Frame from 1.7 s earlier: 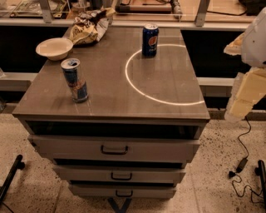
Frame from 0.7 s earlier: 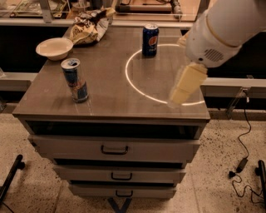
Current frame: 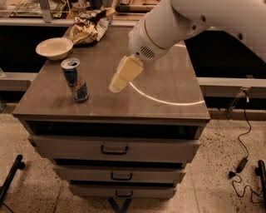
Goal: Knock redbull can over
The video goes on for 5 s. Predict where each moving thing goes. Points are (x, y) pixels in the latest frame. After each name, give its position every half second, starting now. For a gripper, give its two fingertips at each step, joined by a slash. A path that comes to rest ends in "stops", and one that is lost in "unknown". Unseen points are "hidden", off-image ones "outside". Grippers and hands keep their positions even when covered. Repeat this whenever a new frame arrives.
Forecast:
blue and silver Red Bull can: (75, 80) (75, 80) (75, 80) (75, 80) (75, 80) (75, 80) (75, 80) (76, 80) (79, 73) (85, 62) (91, 50)
robot gripper with yellow fingers: (113, 89)/(130, 35) (104, 87)/(123, 37) (92, 85)/(114, 40) (78, 84)/(101, 43) (64, 86)/(87, 44) (55, 88)/(80, 47) (53, 86)/(75, 52) (58, 80)/(72, 60) (65, 71)/(73, 57) (71, 62)/(77, 47) (78, 54)/(82, 34)

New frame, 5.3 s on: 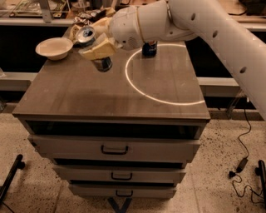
blue and silver Red Bull can: (94, 49) (102, 46) (124, 44) (132, 50) (138, 62) (144, 68) (146, 72) (143, 77) (139, 78) (132, 78) (121, 76)
robot gripper with yellow fingers: (81, 53)/(85, 33) (88, 51)/(91, 32) (111, 52)/(110, 35) (122, 60)/(121, 44) (128, 72)/(128, 55) (133, 78)/(133, 61) (134, 82)/(135, 65) (133, 86)/(134, 70) (128, 88)/(129, 72) (121, 88)/(123, 73) (111, 87)/(113, 72)

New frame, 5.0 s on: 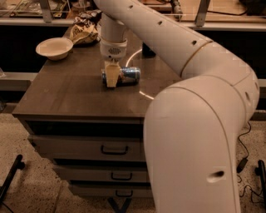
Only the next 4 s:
blue and silver Red Bull can: (121, 76) (116, 73) (113, 68) (112, 69) (111, 69) (111, 75) (111, 77) stops
robot gripper with yellow fingers: (111, 87)/(113, 72) (106, 84)/(108, 69) (104, 79)/(106, 64) (103, 78)/(105, 64) (102, 78)/(104, 64) (104, 85)/(106, 50) (106, 85)/(108, 45) (116, 79)/(118, 38) (124, 72)/(126, 32)

